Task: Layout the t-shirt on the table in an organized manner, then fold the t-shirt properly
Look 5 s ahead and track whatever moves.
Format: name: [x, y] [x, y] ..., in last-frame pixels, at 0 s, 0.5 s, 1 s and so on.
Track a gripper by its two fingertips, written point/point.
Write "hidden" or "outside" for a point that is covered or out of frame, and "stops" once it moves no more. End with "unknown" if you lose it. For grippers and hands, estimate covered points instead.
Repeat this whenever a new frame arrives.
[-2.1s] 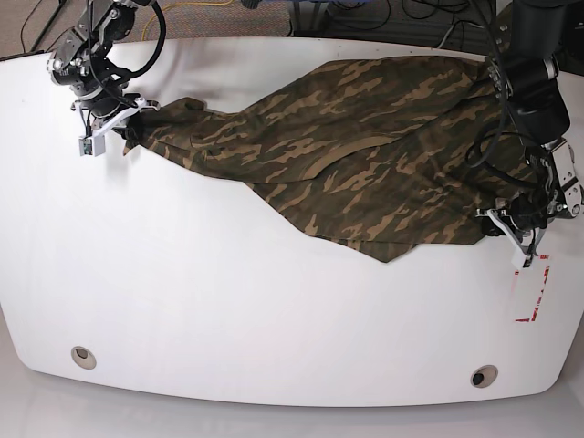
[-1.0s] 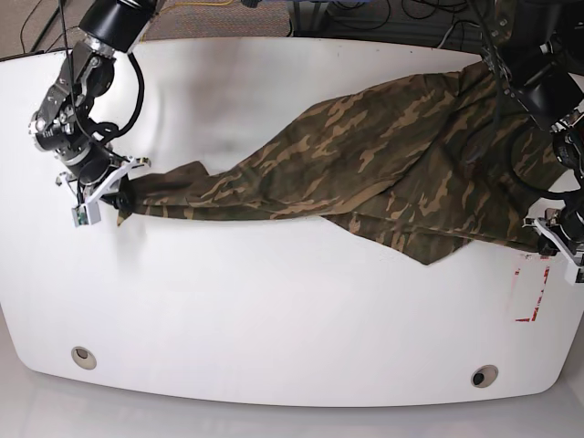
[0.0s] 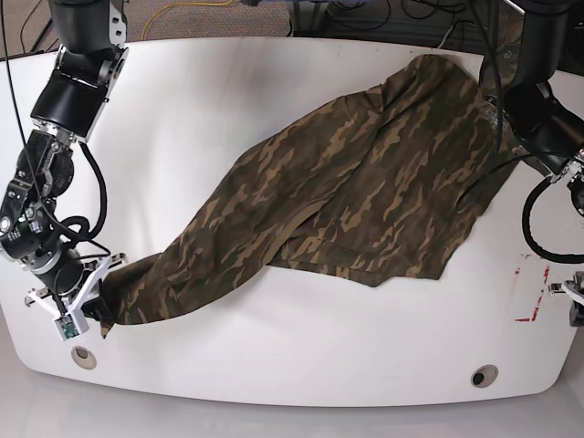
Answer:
camouflage t-shirt: [349, 196] [351, 191] [351, 190] [351, 190] [351, 190] [351, 190] [366, 200] [380, 238] [375, 319] [379, 388] [358, 399]
robot's left gripper: [575, 327]/[572, 327] [527, 268]/[506, 269] [485, 249]/[465, 249] [462, 249]/[443, 248] [446, 240]/[437, 239] [441, 239]/[441, 239] [478, 267]/[477, 267] [513, 312]/[512, 312] [547, 380]/[546, 380] [569, 414]/[568, 414] outside
robot's right gripper: [109, 317]/[107, 318] [130, 282]/[129, 283] [129, 262]/[128, 263] [131, 256]/[130, 257] [123, 257]/[121, 258] [123, 256]/[121, 257] [120, 268]/[119, 269] [108, 300]/[107, 300] [83, 370]/[82, 370] outside outside

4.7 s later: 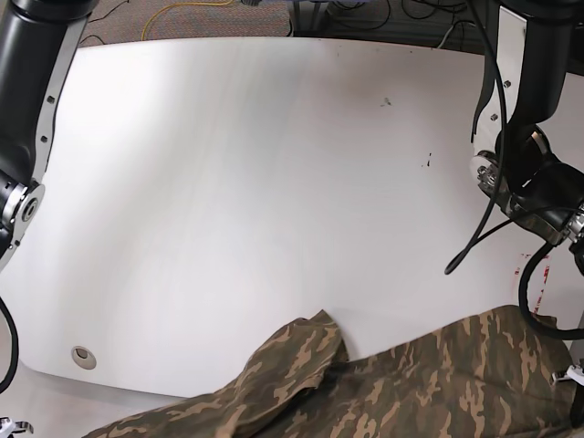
camouflage t-shirt: [388, 402] [338, 397] [311, 386] [302, 387] [301, 355] [301, 308] [301, 260] [301, 212] [303, 207] [306, 202] [292, 219]
robot's left gripper: [582, 426]/[582, 426] outside outside outside [569, 407]/[568, 407] [536, 315]/[535, 315] [521, 209]/[520, 209] [512, 157]/[511, 157] [514, 151]/[513, 151] [522, 147]/[521, 147] [531, 218]/[530, 218]
robot's right gripper: outside outside outside outside [20, 419]/[19, 419] [34, 320]/[32, 320] [71, 219]/[69, 219] [94, 166]/[92, 166] [96, 156]/[94, 156] [97, 148]/[96, 148] [78, 184]/[77, 184]

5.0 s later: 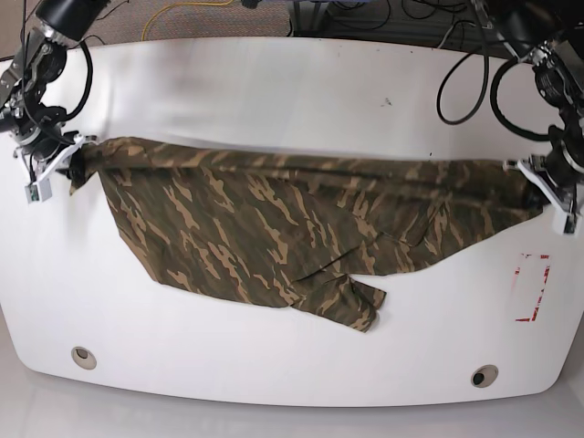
camouflage t-shirt: [292, 219] [315, 262] [310, 328] [260, 415] [252, 377] [187, 272] [170, 241] stops
robot's left gripper: [531, 218]/[530, 218] [542, 321]/[541, 321] [561, 435]/[560, 435] outside outside [556, 380]/[555, 380] [514, 277]/[513, 277] [446, 256]/[424, 249] [385, 248]/[365, 238] [354, 242]/[335, 231] [340, 233]/[321, 223]
robot's right gripper: [78, 184]/[77, 184] [48, 252]/[46, 252] [14, 348]/[13, 348] outside outside outside [57, 200]/[56, 201] [67, 197]/[66, 197] stops

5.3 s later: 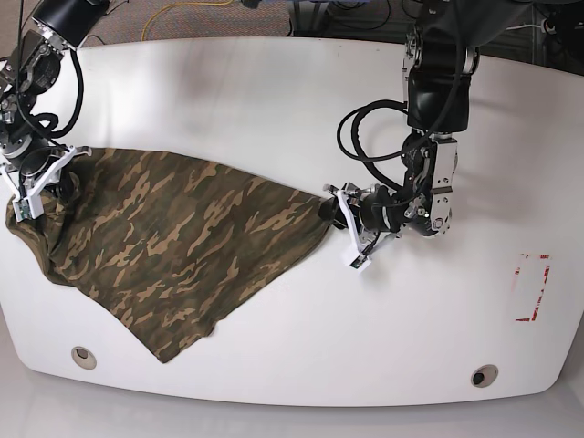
camouflage t-shirt: [168, 239] [197, 239] [235, 235] [293, 224] [327, 206] [335, 184] stops
robot's left gripper: [330, 225]/[322, 220] [341, 227]/[340, 227] [428, 241]/[427, 240] [498, 213]/[497, 212] [534, 172]/[532, 172] [545, 146]/[544, 146] [556, 184]/[537, 176] [546, 231]/[527, 221] [479, 293]/[459, 283] [438, 301]/[420, 295] [438, 284]/[414, 280]
robot's right gripper: [67, 197]/[65, 198] [67, 197]/[66, 197] [68, 198]/[66, 198] [78, 195]/[77, 195] stops

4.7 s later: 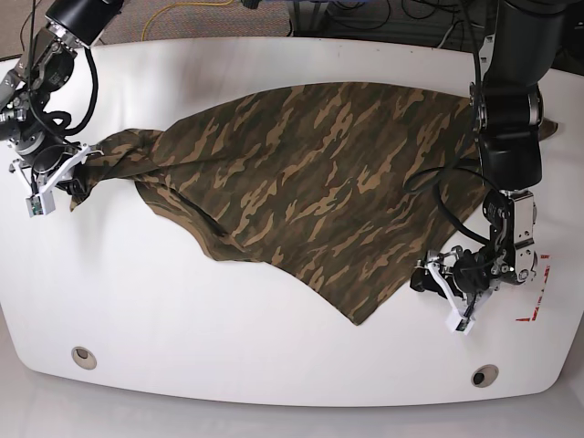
camouflage t-shirt: [332, 183] [332, 183] [332, 183] [329, 179] [332, 171] [341, 150] [344, 140] [331, 139] [321, 139] stops
robot's left gripper: [438, 296]/[415, 290] [436, 275]/[412, 271] [418, 272]/[395, 267] [396, 255]/[387, 252] [409, 238]/[407, 238] [447, 203]/[445, 202] [471, 205]/[456, 199] [474, 226]/[451, 221] [456, 234]/[434, 229] [444, 232]/[423, 227] [411, 234]/[391, 226]

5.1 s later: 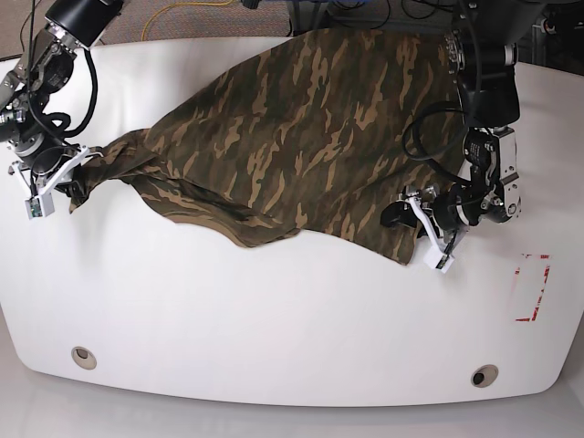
camouflage t-shirt: [321, 139] [321, 139] [323, 143] [336, 185] [351, 237] [341, 296] [327, 351] [297, 402] [274, 415] [263, 414] [261, 404]
robot's left gripper: [406, 235]/[386, 228] [398, 232]/[394, 230] [410, 245]/[409, 245] [445, 298]/[445, 298] [483, 356]/[483, 356] [487, 395]/[487, 395] outside outside outside outside outside
robot's right gripper: [81, 197]/[79, 197] [81, 198]/[79, 198] [81, 198]/[79, 198] [77, 217]/[75, 217] [60, 260]/[59, 260] [43, 310]/[42, 310] [18, 405]/[16, 405] outside outside outside outside

